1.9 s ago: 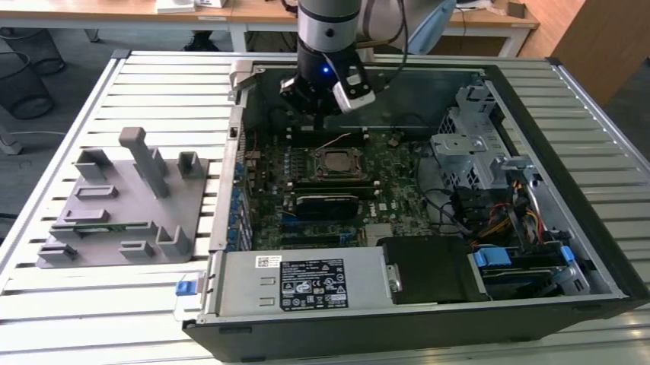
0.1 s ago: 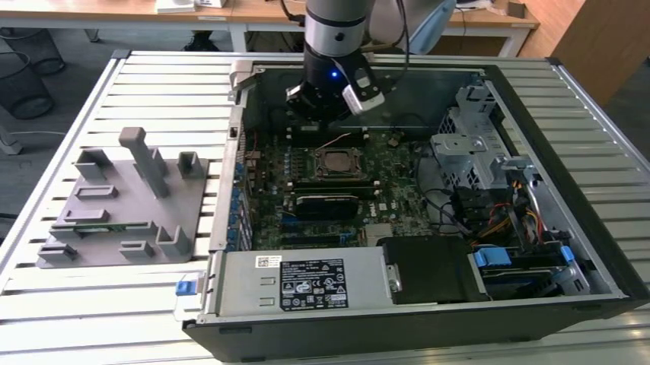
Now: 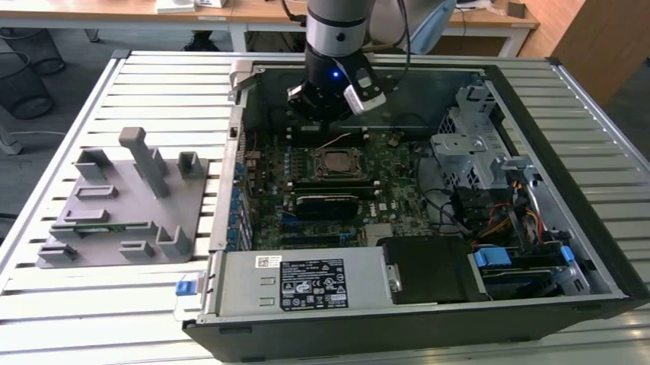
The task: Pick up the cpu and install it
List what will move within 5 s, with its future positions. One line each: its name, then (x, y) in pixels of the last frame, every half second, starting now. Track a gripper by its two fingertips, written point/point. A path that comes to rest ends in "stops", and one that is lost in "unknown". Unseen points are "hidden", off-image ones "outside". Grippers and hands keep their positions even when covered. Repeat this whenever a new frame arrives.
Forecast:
gripper: (322, 139)/(321, 139) (326, 139)/(325, 139) (327, 139)/(326, 140) (328, 140)/(327, 140) (330, 139)/(329, 139) (332, 139)/(331, 139) (333, 140)/(332, 140) stops

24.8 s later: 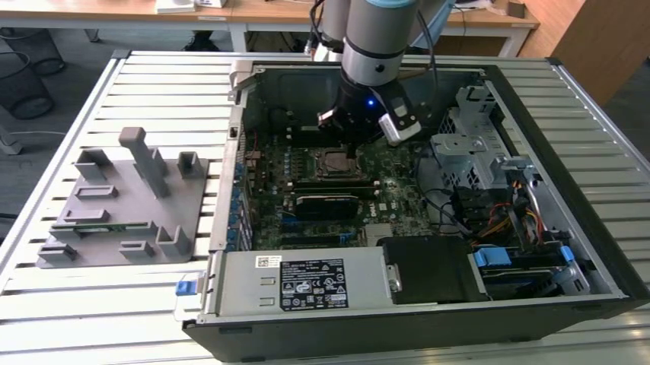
gripper: (349, 160)/(348, 160) (349, 158)/(348, 158) (350, 158)/(349, 158) (350, 161)/(349, 161) (351, 165)/(349, 165) (351, 172)/(350, 172) (347, 174)/(346, 174) (343, 174)/(342, 174) (340, 175)/(339, 176) (337, 177)/(336, 177) (336, 180)/(335, 180)

